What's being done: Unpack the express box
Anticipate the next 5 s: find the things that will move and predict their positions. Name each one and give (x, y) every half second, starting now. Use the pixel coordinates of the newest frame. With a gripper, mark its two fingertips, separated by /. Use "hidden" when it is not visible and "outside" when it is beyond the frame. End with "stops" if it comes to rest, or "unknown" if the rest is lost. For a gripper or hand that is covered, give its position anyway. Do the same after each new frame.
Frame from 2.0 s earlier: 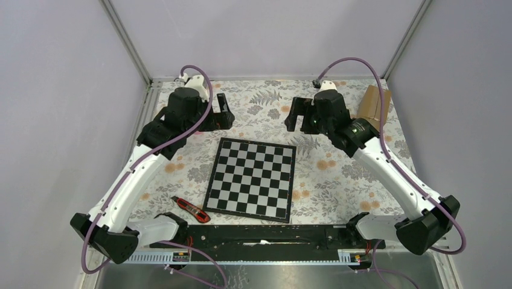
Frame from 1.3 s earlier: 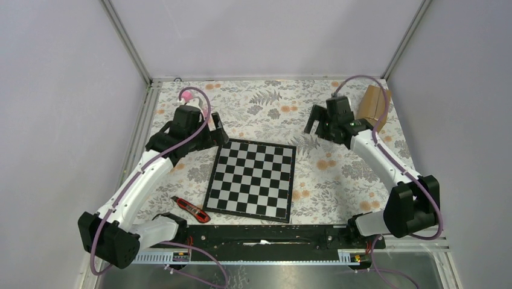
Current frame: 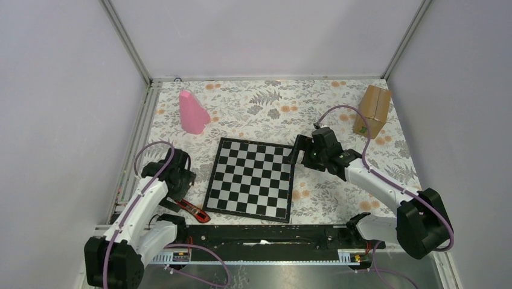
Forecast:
black and white chessboard: (251, 179) (251, 175) (251, 171) (251, 167) (251, 168) (250, 168) (223, 168) (209, 173) stops
red utility knife: (191, 209) (190, 200) (188, 190) (186, 181) (185, 174) (191, 153) (204, 132) (221, 129) (236, 137) (244, 131) (255, 124)
robot's left gripper: (179, 207)/(191, 185) (194, 216)/(204, 194) (196, 213)/(199, 202) (185, 184)/(189, 177) (176, 183)/(181, 177) (189, 154)/(195, 149) (197, 132)/(203, 127) (221, 129)/(227, 125) (239, 142)/(243, 137) (245, 140)/(249, 134) (241, 136)/(250, 121)
robot's right gripper: (287, 159)/(307, 164) (287, 159)/(306, 163) (288, 160)/(308, 163) (288, 165)/(307, 168) (284, 168)/(303, 173) (276, 160)/(296, 164) (239, 173)/(259, 169) (248, 164)/(269, 162) (243, 149)/(260, 146) (244, 148)/(252, 147) (256, 138)/(259, 138)

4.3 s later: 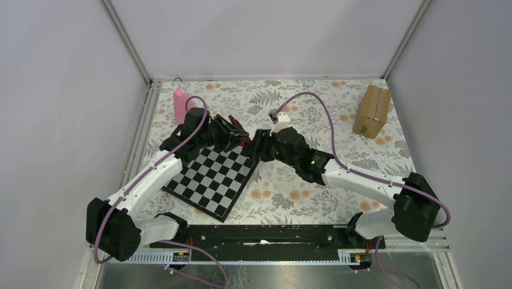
red utility knife: (241, 133) (251, 126) (256, 127) (256, 129) (252, 132) (244, 138) stops
brown cardboard box: (372, 111) (372, 111) (372, 111) (372, 111) (372, 111) (372, 111) (372, 111) (372, 111) (370, 113) (340, 132) (318, 151)
robot's left gripper: (244, 140)/(247, 134) (243, 142)/(252, 128) (250, 125)/(253, 113) (252, 119)/(253, 117) (247, 121)/(248, 119) (239, 134)/(241, 132) stops
robot's right gripper: (243, 148)/(255, 146) (250, 144)/(253, 144) (259, 138)/(261, 139) (260, 140)/(261, 140) (282, 116)/(301, 121) (365, 81)/(385, 94) (384, 57)/(401, 70) (380, 77)/(395, 88) (373, 86)/(387, 96) (337, 104)/(352, 114) (288, 127)/(305, 135)

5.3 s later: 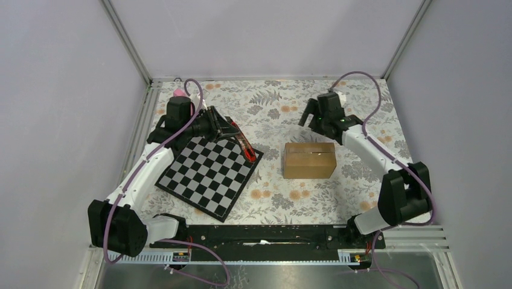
red utility knife: (242, 141) (243, 138) (245, 138) (246, 134) (245, 127) (243, 128) (241, 128) (249, 126) (265, 144) (270, 185) (276, 197)
brown cardboard box: (310, 160) (305, 161) (290, 166) (282, 168) stops
robot's left gripper: (238, 132)/(239, 131) (239, 131)/(241, 129) (240, 130)/(241, 129) (245, 128)/(245, 127) (240, 117)/(240, 115) (238, 122)/(238, 119) (236, 122)/(236, 119) (232, 129)/(235, 116) (220, 110)/(234, 113) (264, 156)/(262, 168) (270, 191)/(266, 199)
robot's right gripper: (302, 122)/(322, 130) (320, 140)/(338, 151) (292, 156)/(308, 167) (271, 131)/(286, 138) (255, 130)/(268, 136) (251, 131)/(262, 136) (241, 137)/(247, 140) (249, 139)/(251, 140) (272, 153)/(274, 152) (283, 190)/(284, 188) (289, 202)/(290, 199)

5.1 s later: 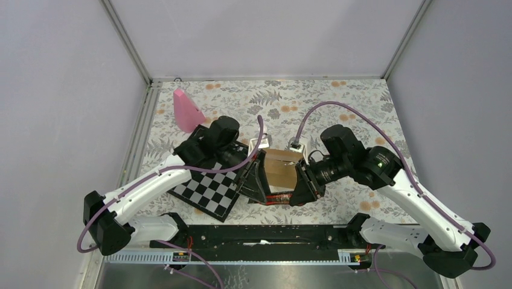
red utility knife: (277, 199) (278, 197) (274, 180) (273, 162) (275, 157) (276, 155) (277, 151) (279, 145) (279, 147) (284, 143) (291, 136)
robot's left gripper: (271, 194)/(267, 202) (271, 201)/(271, 202) (268, 178)/(267, 179) (269, 169)/(268, 171) (272, 166)/(271, 167) (273, 163)/(272, 165) (272, 159)/(272, 160) (276, 153)/(276, 153) (275, 157)/(275, 158) (274, 156)/(274, 159) (254, 163)/(263, 164)
robot's right gripper: (290, 203)/(291, 200) (289, 200)/(290, 197) (276, 177)/(288, 165) (263, 147)/(270, 143) (265, 143)/(271, 139) (269, 143)/(275, 140) (267, 143)/(272, 139) (264, 140)/(268, 138) (267, 140)/(272, 137) (270, 136)/(273, 135) (299, 118)/(304, 117)

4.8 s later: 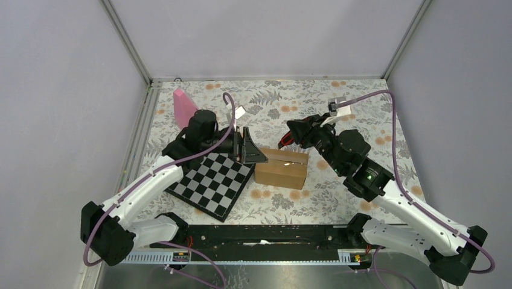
red utility knife: (291, 136) hidden hidden (306, 148) (307, 152) (294, 138) (283, 132) (281, 131) (281, 133) (283, 135) (286, 136)
robot's left gripper: (260, 157)/(268, 159) (255, 184)/(261, 184) (260, 179)/(264, 178) (260, 169)/(264, 167) (259, 163)/(268, 159) (263, 156)/(273, 149) (264, 157)/(273, 150) (266, 159)/(272, 152) (267, 158)/(271, 153) (272, 158)/(275, 155) (273, 159)/(277, 154)
robot's right gripper: (288, 121)/(293, 120) (304, 115)/(309, 114) (299, 123)/(304, 122) (299, 137)/(304, 136) (304, 142)/(309, 141) (283, 126)/(288, 125) (276, 117)/(281, 115) (276, 119)/(281, 117) (276, 120)/(281, 118) (278, 122)/(283, 120) (282, 121)/(287, 120)

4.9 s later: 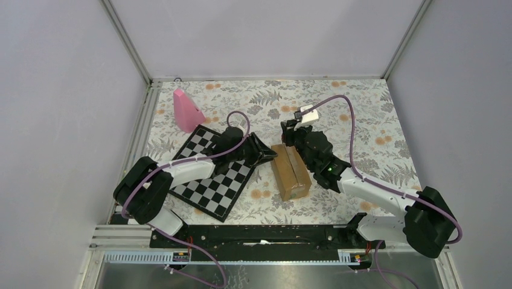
red utility knife: (286, 136) hidden hidden hidden hidden hidden hidden (297, 125) (287, 130) (283, 134) (282, 135)
robot's left gripper: (273, 158)/(277, 155) (267, 160)/(282, 151) (273, 162)/(288, 153) (274, 165)/(288, 156) (276, 165)/(289, 156) (273, 169)/(285, 160) (272, 173)/(283, 162) stops
robot's right gripper: (282, 122)/(287, 120) (290, 120)/(295, 119) (308, 121)/(313, 121) (310, 123)/(316, 123) (318, 124)/(324, 125) (295, 131)/(300, 131) (289, 133)/(294, 132) (295, 116)/(300, 115) (279, 120)/(283, 118) stops

